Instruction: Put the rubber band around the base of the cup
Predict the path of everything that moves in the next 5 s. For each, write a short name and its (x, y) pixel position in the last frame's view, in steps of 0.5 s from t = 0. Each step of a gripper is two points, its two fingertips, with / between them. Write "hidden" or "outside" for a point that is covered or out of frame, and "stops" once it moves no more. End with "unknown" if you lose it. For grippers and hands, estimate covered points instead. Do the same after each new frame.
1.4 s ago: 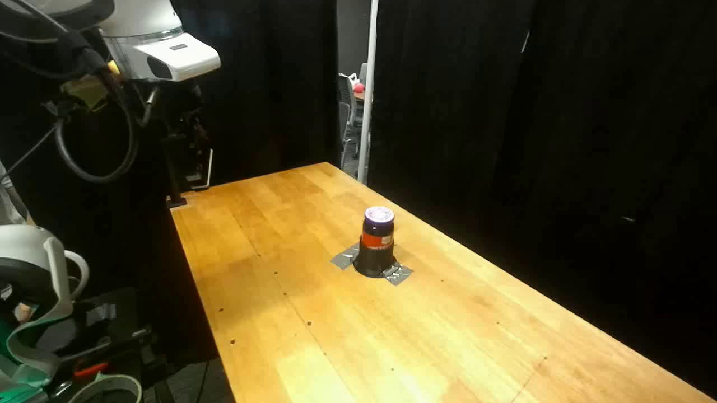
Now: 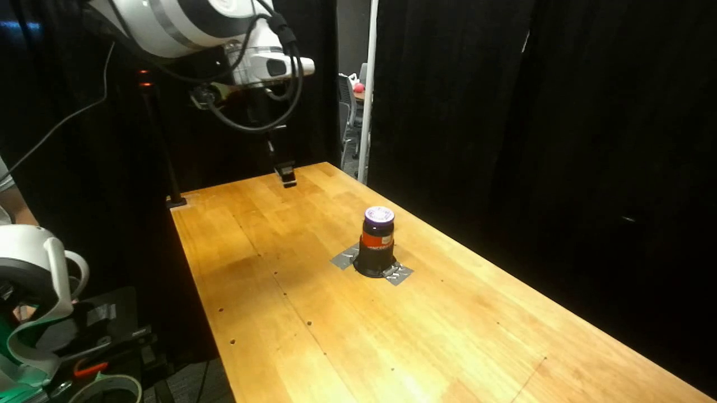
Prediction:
rubber band: (281, 167) (339, 178) (373, 192) (388, 205) (383, 215) (379, 218) (375, 221) (371, 225) stops
gripper: (292, 184)/(284, 174) (351, 195)/(339, 181) (385, 212)/(373, 196) (399, 225)/(388, 207) (391, 238)/(382, 219) (387, 237)/(379, 217) (370, 237)/(363, 215) (355, 238)/(347, 213) (350, 242)/(345, 223) (342, 239)/(341, 235) (344, 222)/(344, 219)

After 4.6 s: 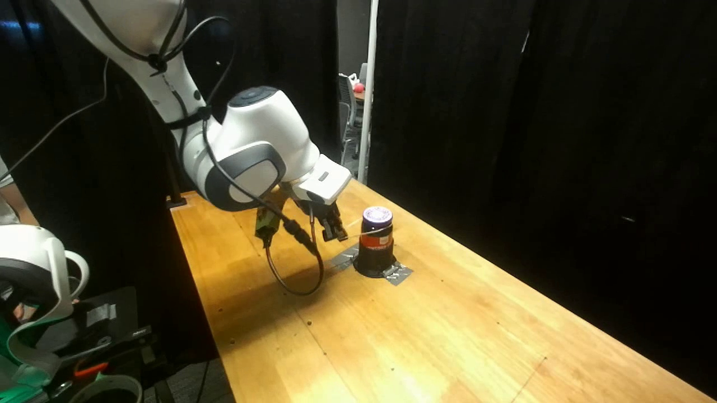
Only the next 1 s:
gripper: (342, 237)/(341, 235) (344, 219)/(344, 216) (341, 216)/(341, 213)

